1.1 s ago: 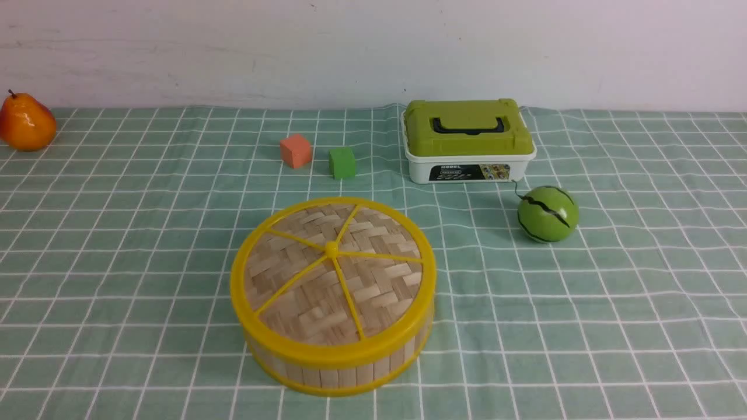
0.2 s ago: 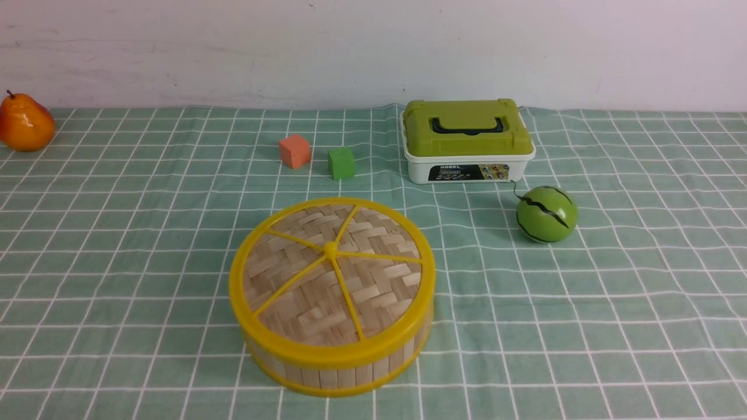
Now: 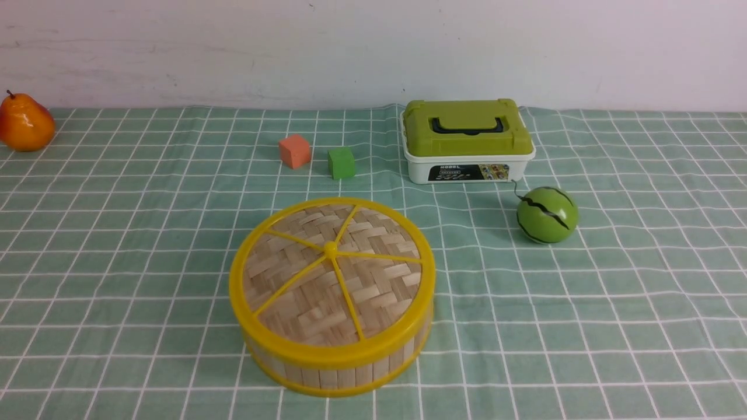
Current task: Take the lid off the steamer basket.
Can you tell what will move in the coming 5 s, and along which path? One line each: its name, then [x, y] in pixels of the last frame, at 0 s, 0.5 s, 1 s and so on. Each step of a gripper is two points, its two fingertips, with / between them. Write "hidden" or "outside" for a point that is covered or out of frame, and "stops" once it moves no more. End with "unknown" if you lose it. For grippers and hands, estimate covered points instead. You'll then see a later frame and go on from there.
yellow-rimmed woven steamer lid: [333, 278] [333, 278] [333, 278] [333, 278] [333, 278] [333, 278] [333, 278] [343, 268] [361, 249] [492, 244] [624, 321]
robot's right gripper: outside outside outside outside outside [571, 243]/[573, 241] [353, 240]/[372, 223] [308, 253]/[331, 232] [322, 250]/[329, 243] [471, 149]/[479, 140] [616, 304]/[626, 300]

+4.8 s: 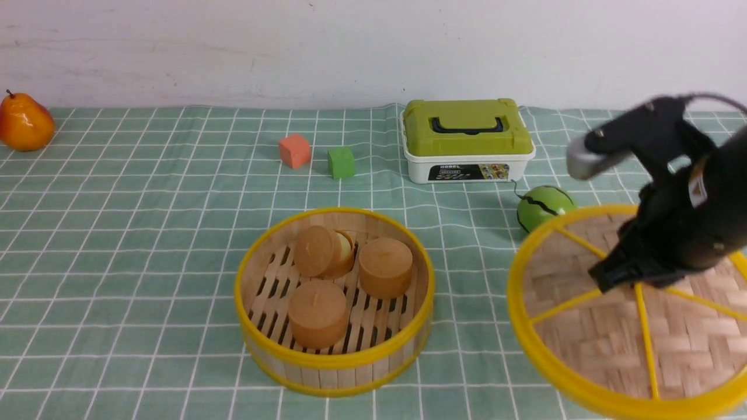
yellow-rimmed woven steamer lid: [643, 313] [587, 338] [575, 343] stops
robot's right gripper: [620, 263]/[630, 258] [569, 311]/[579, 308] [626, 225]/[668, 213] outside outside outside outside outside stops

